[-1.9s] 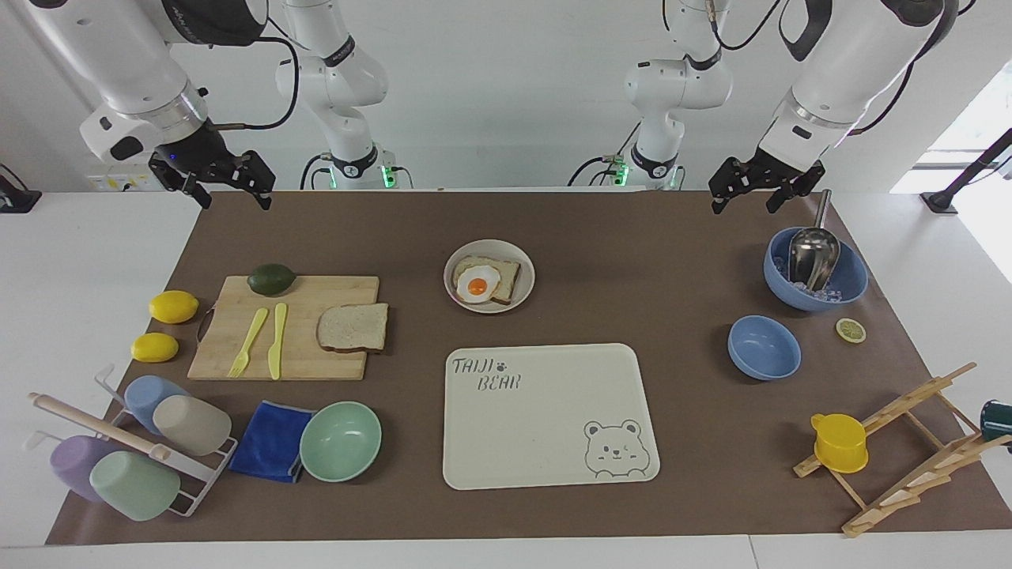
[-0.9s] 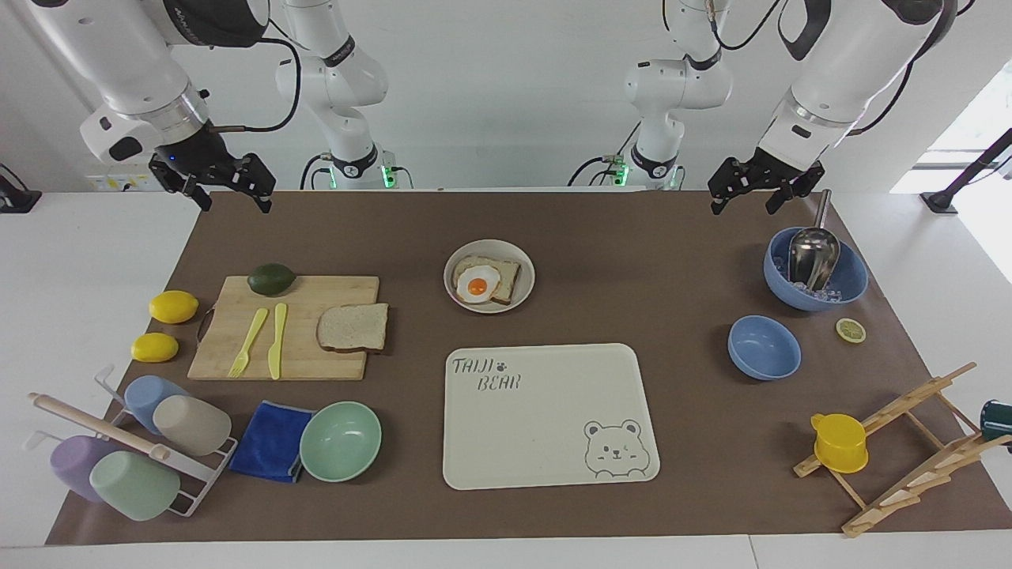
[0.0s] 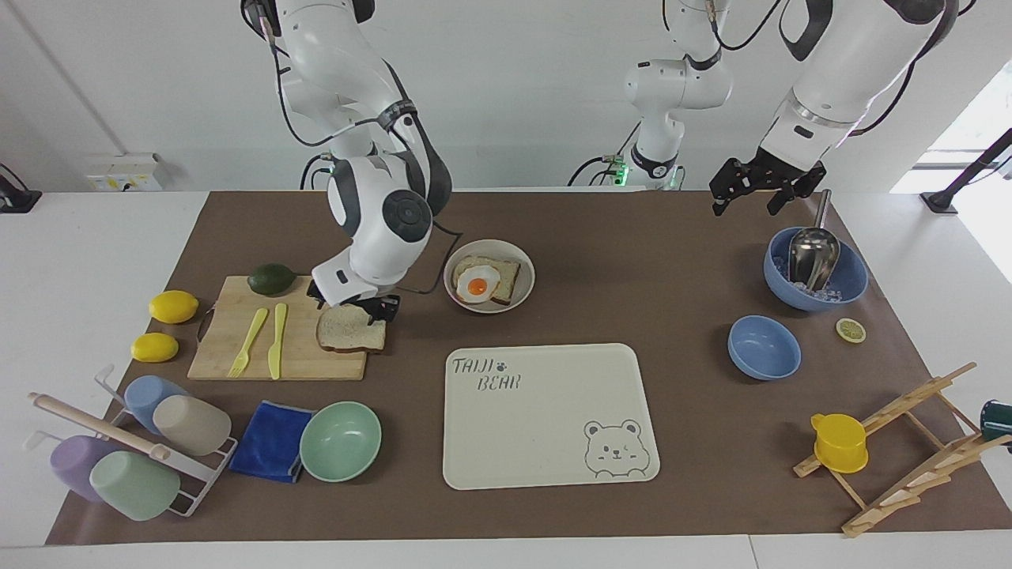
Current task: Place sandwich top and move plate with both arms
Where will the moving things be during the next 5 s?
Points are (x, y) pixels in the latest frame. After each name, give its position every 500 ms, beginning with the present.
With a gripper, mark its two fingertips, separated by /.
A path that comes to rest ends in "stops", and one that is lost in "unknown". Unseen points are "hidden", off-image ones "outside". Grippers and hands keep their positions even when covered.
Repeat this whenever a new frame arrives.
plain bread slice: (353, 327) (351, 329) (351, 329) (358, 324) (443, 291) (473, 280) (483, 282) stops
robot's left gripper: (720, 211)/(770, 210) (720, 212)/(770, 210) (721, 212)/(771, 210) (726, 216)/(776, 214) (726, 216)/(776, 215) (727, 216)/(777, 215) (725, 217)/(775, 215) (723, 221)/(772, 219) (683, 235)/(730, 233) (600, 249)/(642, 252) (549, 268)/(588, 270)
robot's right gripper: (342, 311)/(384, 328) (355, 315)/(394, 331) (355, 311)/(391, 326) (379, 309)/(386, 312) (452, 269)/(456, 270) (492, 259)/(496, 260) (504, 266)/(512, 267) (485, 257)/(526, 265) (398, 249)/(448, 254) (298, 252)/(349, 259) (268, 226)/(317, 235)

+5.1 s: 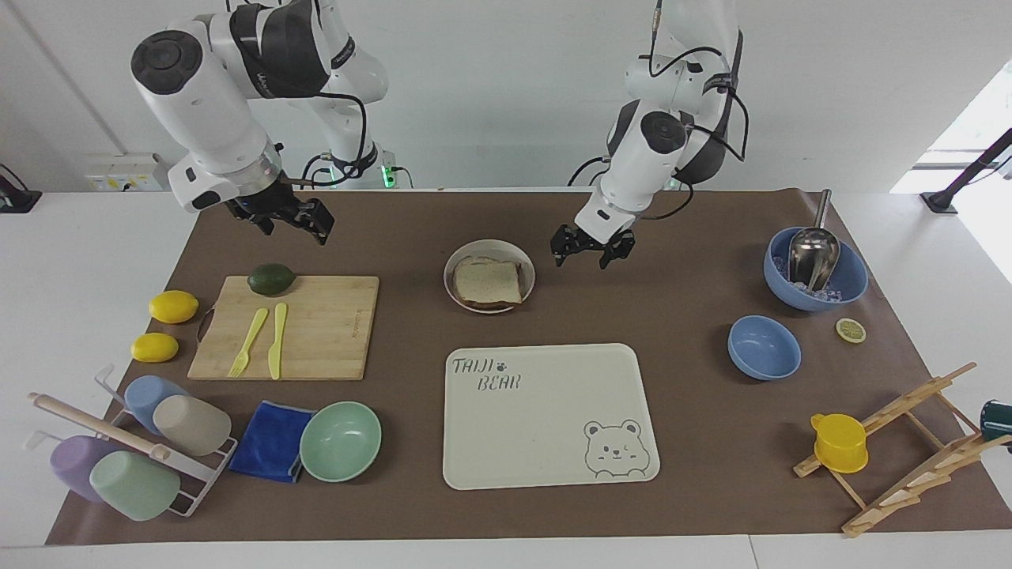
plain bread slice: (487, 283) (487, 283) (487, 283) (487, 283) (487, 283) (487, 283) (484, 282) (487, 286) (500, 301) (520, 330) (547, 397)
round white plate: (489, 277) (489, 277) (489, 277) (489, 277) (489, 277) (488, 276) (487, 274) (492, 278) (505, 290) (523, 316) (545, 380)
bread slice with egg topping: (487, 280) (487, 280) (487, 280) (487, 280) (487, 280) (487, 279) (486, 277) (489, 283) (501, 295) (518, 322) (540, 387)
robot's left gripper: (543, 270)/(582, 272) (530, 269)/(563, 270) (519, 264)/(546, 265) (516, 266)/(537, 267) (518, 267)/(535, 268) (523, 268)/(529, 268) (525, 269)/(526, 269) (531, 273)/(533, 273) (546, 276)/(548, 276) (574, 306)/(575, 306) (590, 364)/(591, 363)
robot's right gripper: (266, 222)/(316, 231) (259, 213)/(311, 219) (236, 208)/(291, 210) (229, 214)/(286, 214) stops

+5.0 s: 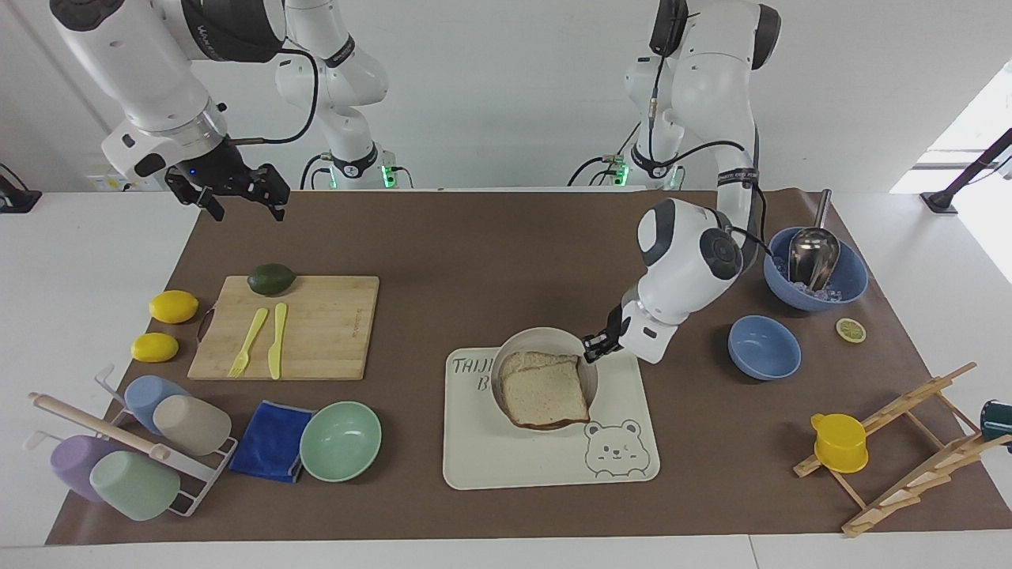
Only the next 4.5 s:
plain bread slice: (546, 395) (562, 420) stops
round white plate: (544, 378) (559, 407) stops
bread slice with egg topping: (539, 384) (554, 412) stops
robot's left gripper: (589, 359)/(590, 359) (603, 388)/(605, 387) (598, 392)/(613, 388) (637, 389)/(677, 381) (702, 318)/(748, 314) (705, 242)/(753, 239) (706, 222)/(754, 220) (713, 219)/(763, 215) stops

